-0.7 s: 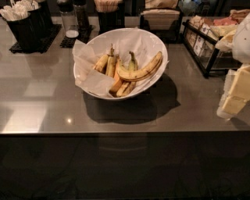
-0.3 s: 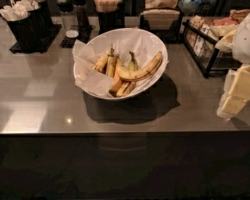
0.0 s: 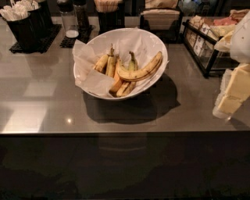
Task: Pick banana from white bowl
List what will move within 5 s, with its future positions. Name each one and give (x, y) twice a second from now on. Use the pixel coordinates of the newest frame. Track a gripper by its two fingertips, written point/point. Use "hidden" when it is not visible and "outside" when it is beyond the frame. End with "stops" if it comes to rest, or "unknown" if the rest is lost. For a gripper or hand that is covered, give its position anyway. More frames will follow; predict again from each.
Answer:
robot gripper: (220, 116)/(216, 47) (185, 99)/(181, 46) (168, 94)/(166, 46) (161, 90)/(161, 44) (154, 82)/(155, 36) (152, 80)/(153, 41) (146, 75)/(147, 49) (138, 71)/(140, 53) (132, 75)/(134, 57) (129, 79)/(130, 62) (131, 81)/(132, 64)

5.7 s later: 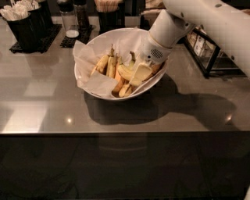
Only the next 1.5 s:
curved yellow banana: (141, 73) (154, 64) (168, 56) (177, 50)
robot gripper: (134, 85)/(135, 68) (144, 77)/(146, 60) (155, 69)/(157, 52) (162, 64)/(164, 46)

